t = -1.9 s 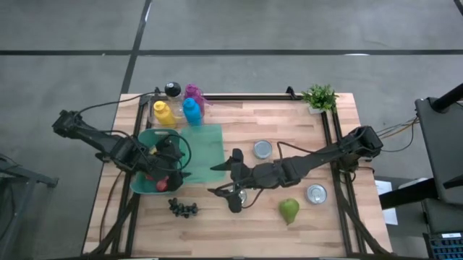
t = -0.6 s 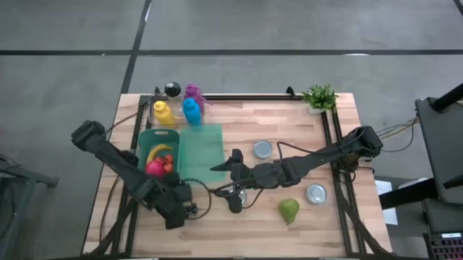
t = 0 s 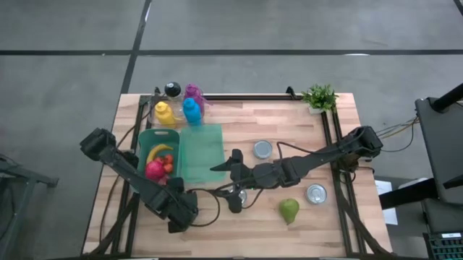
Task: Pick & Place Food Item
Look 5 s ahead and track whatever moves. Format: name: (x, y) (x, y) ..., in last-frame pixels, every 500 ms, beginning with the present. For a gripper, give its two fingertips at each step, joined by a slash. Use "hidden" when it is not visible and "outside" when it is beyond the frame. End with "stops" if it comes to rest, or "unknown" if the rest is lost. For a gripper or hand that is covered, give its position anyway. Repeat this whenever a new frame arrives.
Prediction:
robot's left gripper: (183, 195)/(184, 216) (184, 197)/(186, 217) (184, 197)/(185, 218) (190, 198)/(188, 219) (195, 199)/(191, 219) (197, 205)/(191, 226) (196, 203)/(189, 223) (191, 203)/(184, 223) (187, 201)/(181, 219) (186, 204)/(183, 214) (186, 207)/(185, 213)

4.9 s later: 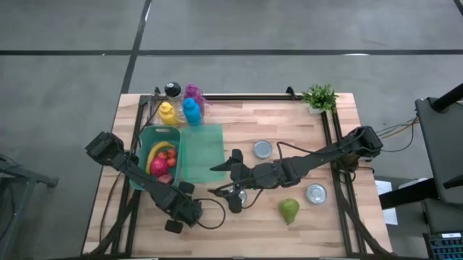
dark grape bunch: hidden (199, 208) (194, 202) (180, 189) (168, 177) (165, 173) stops
robot's left gripper: (186, 207)/(184, 213) (193, 208)/(191, 214) (195, 205)/(193, 211) (179, 191)/(178, 198) (165, 177)/(168, 183) (161, 167)/(166, 171) (157, 166)/(163, 169) (161, 170)/(166, 172) (161, 170)/(167, 173) (160, 169)/(169, 174) (162, 169)/(172, 174)

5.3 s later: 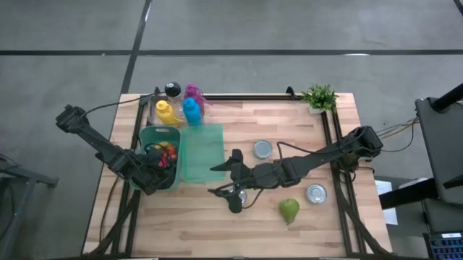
robot's left gripper: (163, 168)/(172, 174) (158, 166)/(167, 171) (179, 160)/(185, 169) (187, 165)/(189, 178) (191, 168)/(190, 183) (205, 148)/(205, 161) stops
robot's right gripper: (209, 190)/(211, 170) (209, 190)/(211, 170) (209, 190)/(211, 170) (209, 190)/(211, 170) (209, 190)/(211, 170) (209, 190)/(211, 170) (209, 190)/(211, 170) (209, 190)/(211, 170) (209, 190)/(211, 170) (208, 189)/(211, 169) (211, 173)/(218, 155)

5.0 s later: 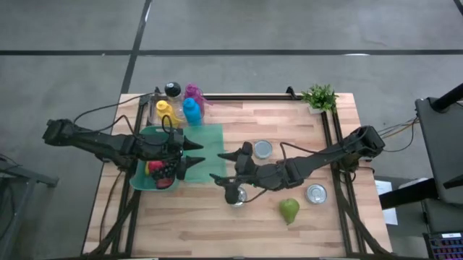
robot's right gripper: (211, 173)/(218, 155) (235, 185)/(246, 166) (248, 199)/(262, 176) (239, 205)/(248, 180) (240, 201)/(242, 176) (270, 195)/(281, 176) (281, 207)/(294, 190) (283, 213)/(297, 197) stops

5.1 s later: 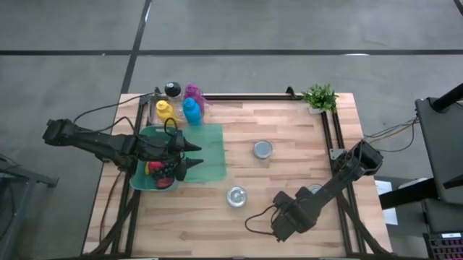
green pear: hidden hidden hidden hidden hidden hidden (260, 193) (242, 191) (225, 193) (211, 196) (203, 198)
robot's right gripper: (283, 216)/(296, 201) (282, 216)/(295, 202) (281, 217)/(294, 203) (281, 217)/(294, 202) (280, 217)/(293, 202) (276, 212)/(288, 197) (253, 197)/(267, 180) (236, 195)/(250, 176) (219, 204)/(230, 183) (205, 209)/(211, 185) (203, 209)/(205, 185)

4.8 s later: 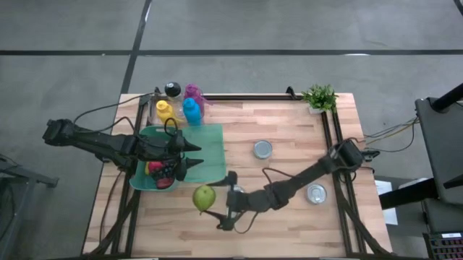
green pear: (203, 198) (193, 204) (184, 211) (182, 213) stops
robot's right gripper: (203, 210)/(206, 185) (195, 216)/(195, 192) (185, 223)/(183, 201) (181, 224)/(180, 203) (183, 223)/(183, 202) stops

